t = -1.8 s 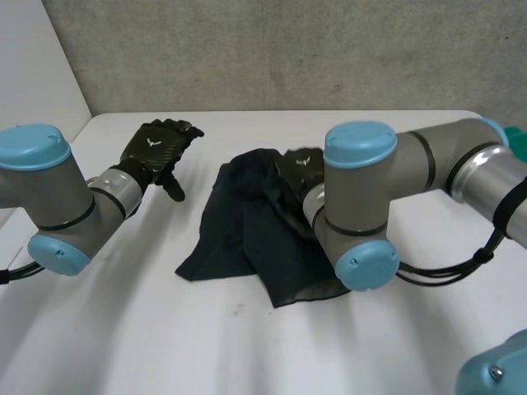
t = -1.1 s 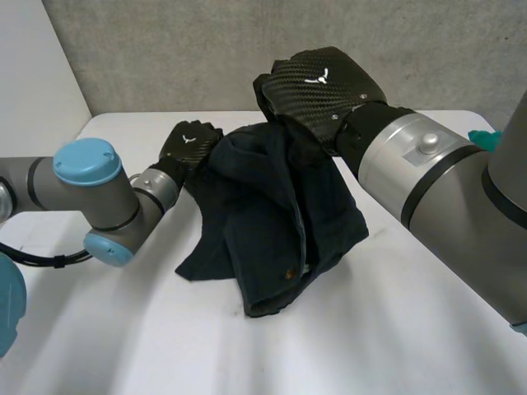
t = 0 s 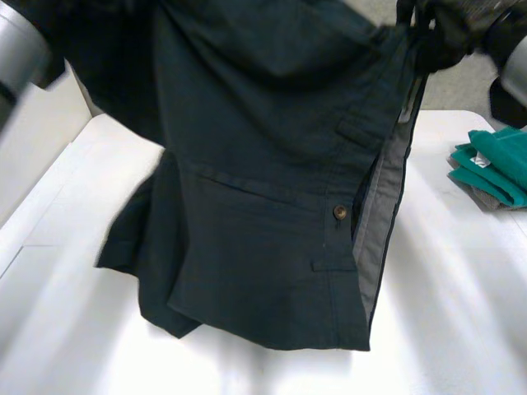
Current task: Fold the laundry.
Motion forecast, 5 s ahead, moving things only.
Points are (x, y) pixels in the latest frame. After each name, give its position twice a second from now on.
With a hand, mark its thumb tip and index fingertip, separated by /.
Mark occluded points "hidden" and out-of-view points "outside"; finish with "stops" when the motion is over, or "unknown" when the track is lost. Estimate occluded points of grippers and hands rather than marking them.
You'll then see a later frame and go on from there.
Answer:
dark navy shorts: (251, 160) (268, 189) (284, 218) (284, 218) (285, 217) (287, 215) (291, 213) (292, 208) (293, 196) (294, 184) (297, 195)
left black robot hand: (114, 23)/(125, 3) (154, 127)/(165, 82) (194, 230)/(205, 160) (182, 342)/(203, 273) (186, 319)/(204, 268) (185, 290)/(202, 247) (183, 251)/(199, 207) (185, 214)/(201, 169) (184, 174)/(202, 125) (183, 133)/(203, 82) (182, 153)/(204, 101)
right black robot hand: (424, 64)/(405, 29) (412, 151)/(390, 100) (400, 239)/(375, 172) (380, 281)/(357, 230) (380, 280)/(358, 235) (384, 290)/(360, 243) (382, 301)/(357, 251) (376, 273)/(357, 230) (390, 218)/(371, 178) (404, 163)/(384, 126) (411, 175)/(388, 138)

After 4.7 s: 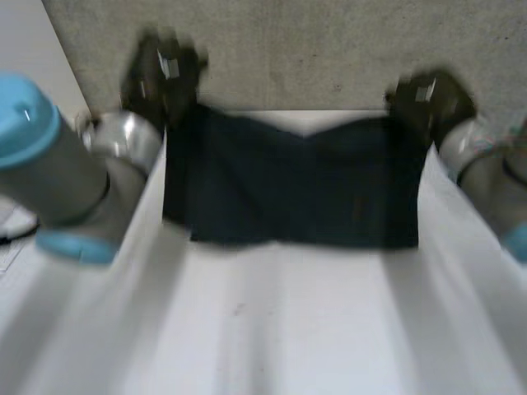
dark navy shorts: (295, 179) (299, 206) (303, 232) (307, 251) (312, 237) (317, 222) (329, 216) (361, 221) (327, 213) (309, 227) (309, 232)
left black robot hand: (183, 117)/(203, 64) (181, 177)/(204, 125) (179, 236)/(204, 186) (181, 278)/(208, 227) (198, 246)/(226, 187) (216, 215)/(244, 147) (222, 204)/(248, 131) (210, 205)/(232, 122) (214, 198)/(236, 113) (260, 194)/(283, 116) (266, 253)/(284, 195)
right black robot hand: (409, 142)/(390, 105) (412, 197)/(388, 160) (414, 253)/(386, 215) (415, 296)/(385, 256) (411, 285)/(388, 241) (407, 273)/(390, 225) (417, 264)/(407, 214) (438, 249)/(420, 210) (294, 234)/(276, 195) (353, 204)/(329, 139) (358, 229)/(336, 188)

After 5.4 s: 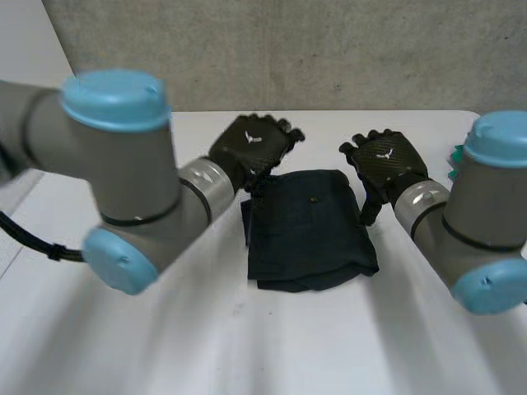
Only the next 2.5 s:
dark navy shorts: (309, 230) (315, 217) (322, 204) (410, 116) (486, 89) (502, 146)
left black robot hand: (259, 206)/(302, 137) (262, 212)/(310, 137) (265, 219)/(318, 137) (271, 207)/(324, 118) (276, 200)/(328, 108) (277, 206)/(328, 115)
right black robot hand: (366, 221)/(341, 149) (356, 224)/(336, 167) (346, 226)/(331, 184) outside outside outside

